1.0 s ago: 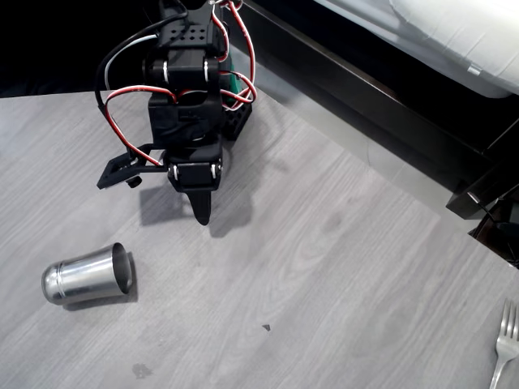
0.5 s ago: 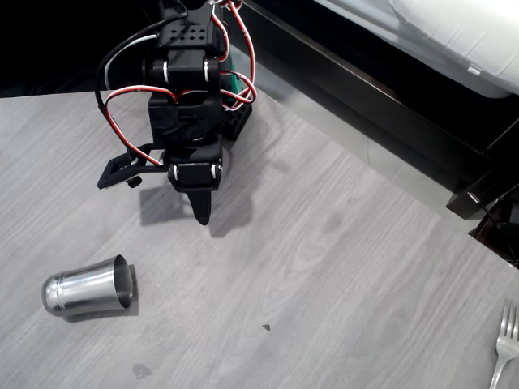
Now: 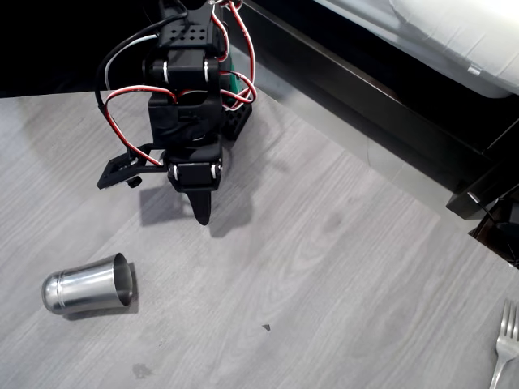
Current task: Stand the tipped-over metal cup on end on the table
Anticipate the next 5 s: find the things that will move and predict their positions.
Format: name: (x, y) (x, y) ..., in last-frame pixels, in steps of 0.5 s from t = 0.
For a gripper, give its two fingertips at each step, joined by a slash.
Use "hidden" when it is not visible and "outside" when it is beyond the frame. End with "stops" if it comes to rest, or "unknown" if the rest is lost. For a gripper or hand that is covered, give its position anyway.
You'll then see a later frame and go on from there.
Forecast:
metal cup: (88, 286) (88, 276) (88, 274) (89, 281) (89, 288) (89, 283) (88, 278) (86, 280) (82, 300) (115, 308) (138, 321)
gripper: (204, 225)/(204, 225) (204, 225)/(204, 225) (209, 224)/(209, 224) (146, 215)/(146, 215) (41, 256)/(38, 265) (54, 261)/(43, 320) (68, 266)/(65, 322) (70, 277)/(69, 306) (51, 293)/(48, 323) (96, 328)/(129, 337) (106, 347)/(141, 354)

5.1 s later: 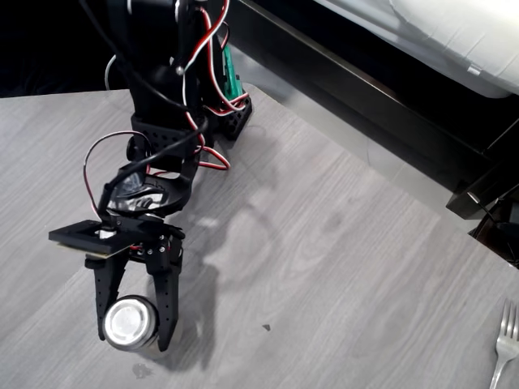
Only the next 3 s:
metal cup: (141, 325) (144, 335) (147, 340) (152, 341) (158, 336) stops
gripper: (107, 347)/(142, 355) (105, 354)/(139, 363) (120, 361)/(152, 369) (130, 356)/(172, 366) (59, 333)/(93, 320) (205, 252)/(204, 255) (209, 236)/(209, 237)

